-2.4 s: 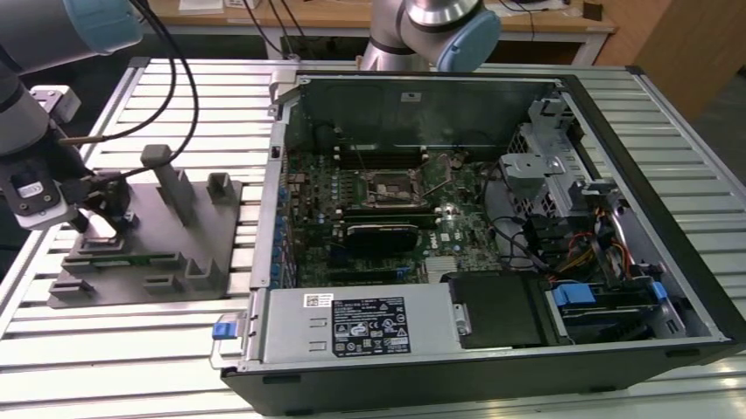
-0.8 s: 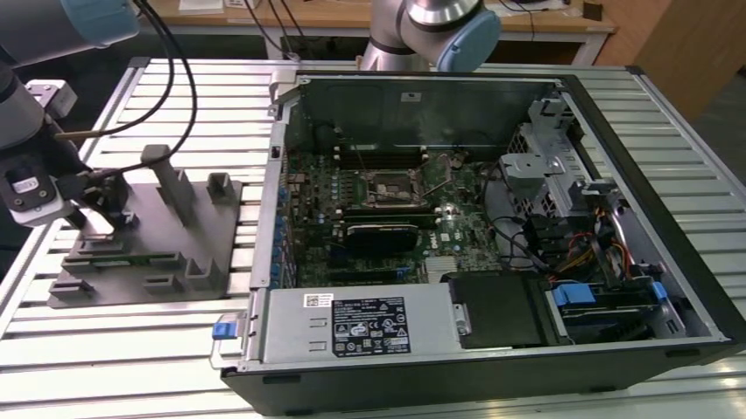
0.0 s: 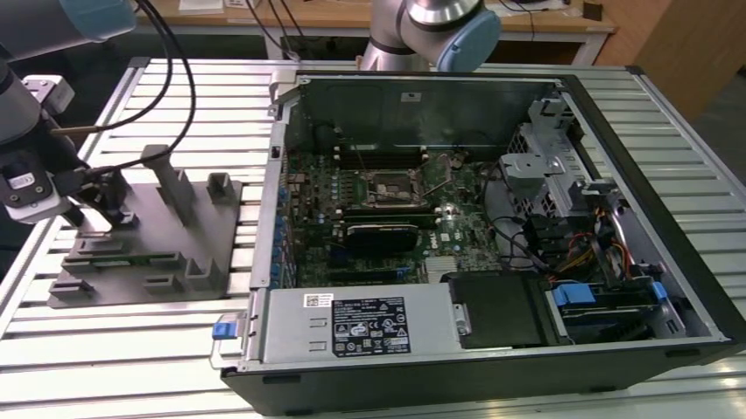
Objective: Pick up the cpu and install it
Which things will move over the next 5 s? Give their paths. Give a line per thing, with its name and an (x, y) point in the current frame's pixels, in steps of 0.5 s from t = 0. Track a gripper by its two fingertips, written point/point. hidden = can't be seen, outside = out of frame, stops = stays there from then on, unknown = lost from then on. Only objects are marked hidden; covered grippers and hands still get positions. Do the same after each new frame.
silver square CPU: (97, 222) (96, 220) (94, 219) (92, 217) (90, 215) (89, 213) (87, 212) (86, 210) (84, 209) stops
gripper: (124, 227)/(92, 227) (123, 226)/(91, 226) (122, 224)/(89, 224) (121, 222)/(88, 222) (119, 220)/(86, 220) (118, 218)/(84, 218) (116, 216)/(83, 217) (115, 215)/(82, 215) stops

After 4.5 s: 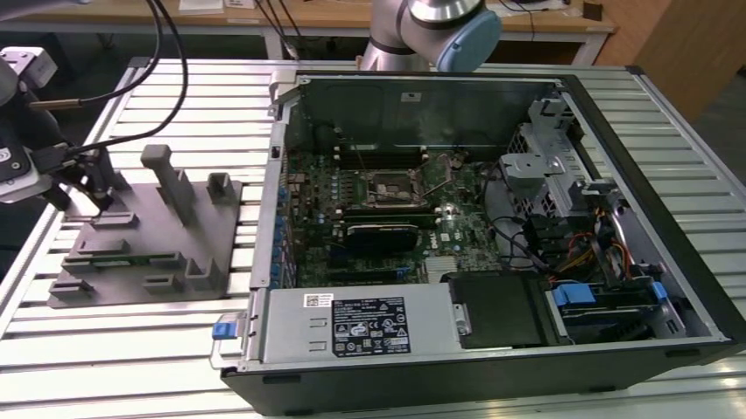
silver square CPU: (83, 207) (81, 206) (80, 204) (78, 202) (76, 200) (74, 198) (72, 196) (70, 194) (67, 191) (64, 189) (62, 187)
gripper: (113, 212)/(79, 212) (112, 210)/(78, 211) (111, 209)/(76, 209) (110, 208)/(75, 208) (108, 206)/(74, 206) (107, 204)/(72, 204) (105, 201)/(69, 202) (102, 199)/(67, 199) (100, 196)/(64, 196) stops

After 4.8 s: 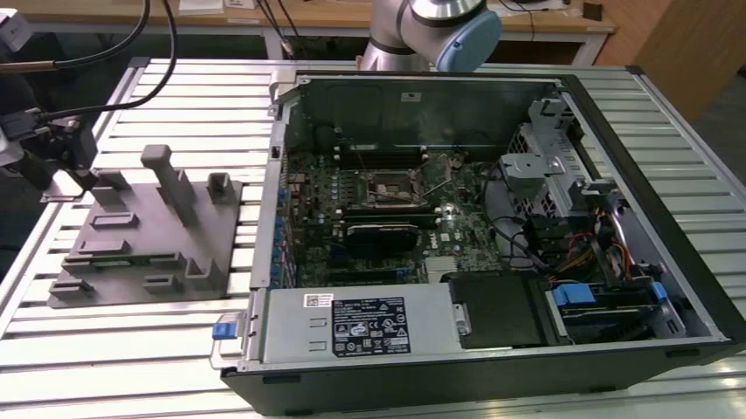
silver square CPU: (63, 187) (62, 185) (60, 183) (57, 181) (55, 178) (53, 176) (51, 174) (48, 172) (46, 170) stops
gripper: (98, 193)/(61, 193) (96, 191)/(59, 191) (95, 189)/(58, 189) (93, 187)/(56, 187) (91, 185)/(54, 185) (90, 183)/(52, 183) (88, 180)/(50, 181) (86, 179)/(48, 179) (85, 177)/(46, 177) stops

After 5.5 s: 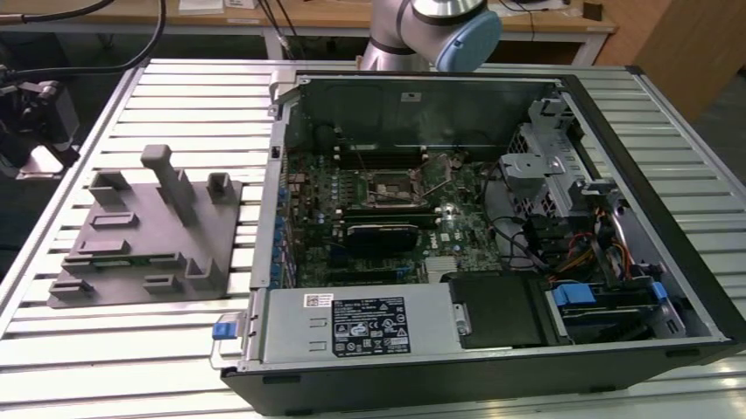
silver square CPU: (41, 163) (38, 161) (37, 160) (36, 158) (33, 155) (31, 153) (29, 151) (27, 149) (25, 147) (23, 144) (21, 142)
gripper: (80, 171)/(41, 171) (78, 169)/(39, 169) (77, 167)/(37, 167) (75, 165)/(36, 165) (74, 163)/(34, 163) (72, 161)/(32, 161) (71, 159)/(30, 159) (69, 157)/(28, 157) (67, 155)/(27, 155) stops

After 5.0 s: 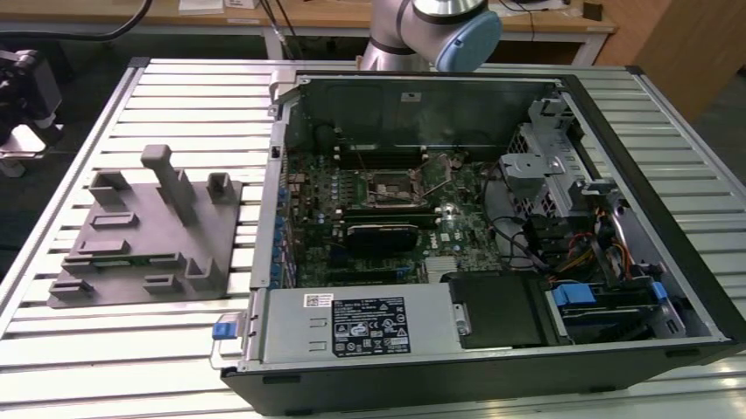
silver square CPU: (21, 142) (19, 139) (17, 138) (15, 136) (14, 133) (11, 131) (9, 129) (8, 126) (6, 124) stops
gripper: (64, 151)/(23, 151) (63, 149)/(21, 149) (61, 147)/(19, 147) (59, 145)/(17, 145) (57, 143)/(15, 143) (56, 141)/(13, 141) (54, 139)/(12, 139) (53, 137)/(10, 137) (51, 135)/(8, 135) (49, 132)/(5, 132) (47, 130)/(3, 130)

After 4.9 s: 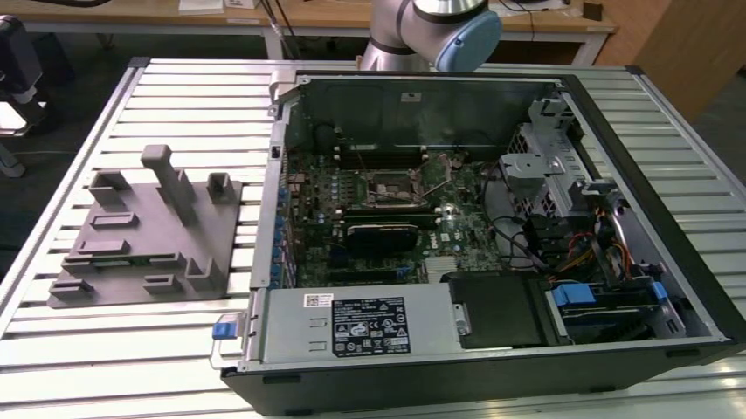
silver square CPU: (2, 120) (2, 119) (4, 119) (7, 119) (8, 117) (11, 116) (15, 114) (20, 114) (25, 114) (30, 114) (33, 114)
gripper: (47, 130)/(3, 130) (47, 130)/(3, 130) (48, 130)/(4, 130) (53, 130)/(10, 130) (55, 129)/(11, 129) (55, 126)/(10, 126) (60, 125)/(16, 125) (65, 125)/(21, 125) (70, 125)/(26, 125) (74, 125)/(30, 125) (79, 125)/(35, 125)

